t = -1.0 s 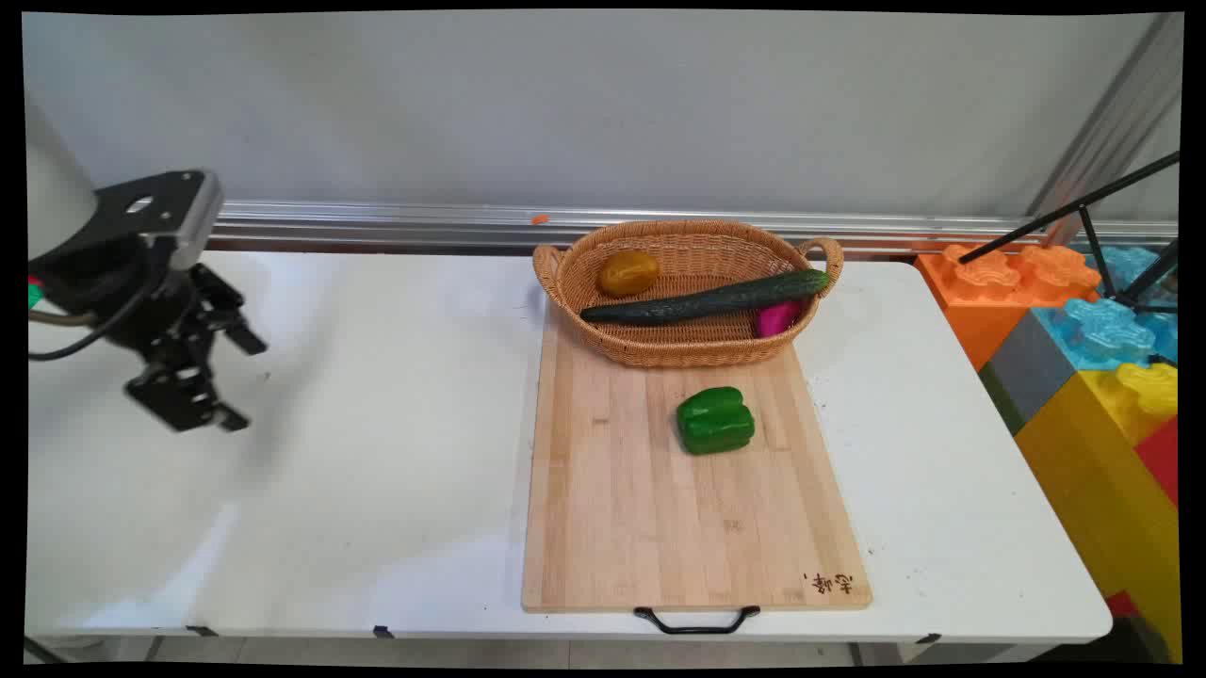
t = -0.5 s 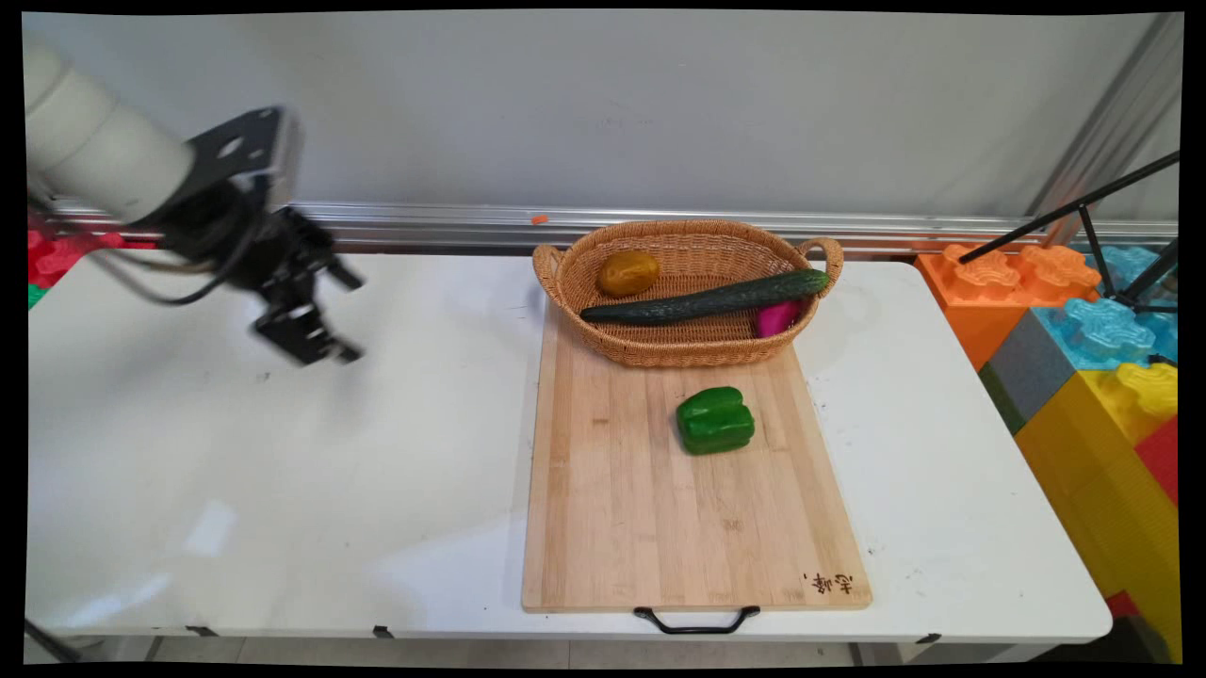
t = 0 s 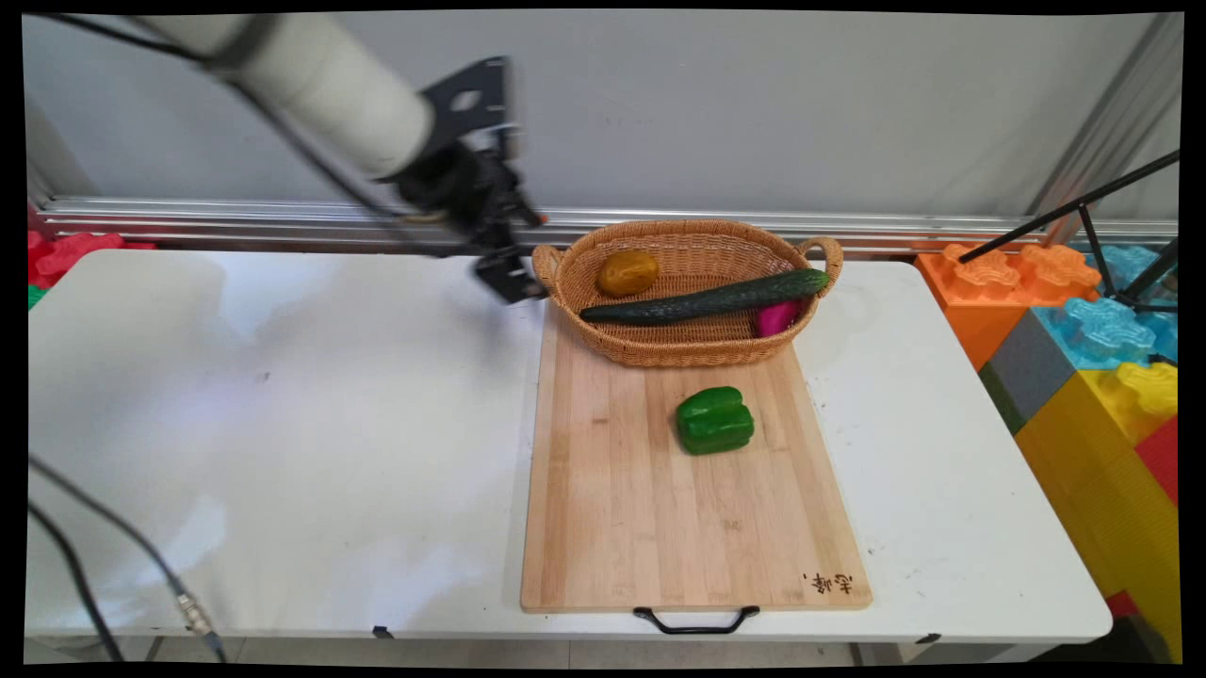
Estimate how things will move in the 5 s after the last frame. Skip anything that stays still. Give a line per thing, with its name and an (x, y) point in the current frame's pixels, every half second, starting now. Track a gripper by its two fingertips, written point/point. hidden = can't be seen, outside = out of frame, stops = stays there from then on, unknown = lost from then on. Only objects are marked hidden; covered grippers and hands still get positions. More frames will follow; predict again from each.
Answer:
long dark green cucumber: (705, 301) (705, 301) (705, 301) (706, 302) (710, 305) (725, 302) (743, 299) (760, 296) (731, 388) (699, 452) (692, 486)
black robot gripper: (541, 294)/(539, 222) (654, 286)/(647, 222) (698, 308)/(690, 250) (713, 320)/(705, 275) (719, 320)/(713, 292) (734, 320)/(728, 291) (751, 319)/(744, 288) (768, 318)/(760, 285) (739, 414)/(733, 377) (698, 484)/(697, 441) (688, 520)/(688, 476)

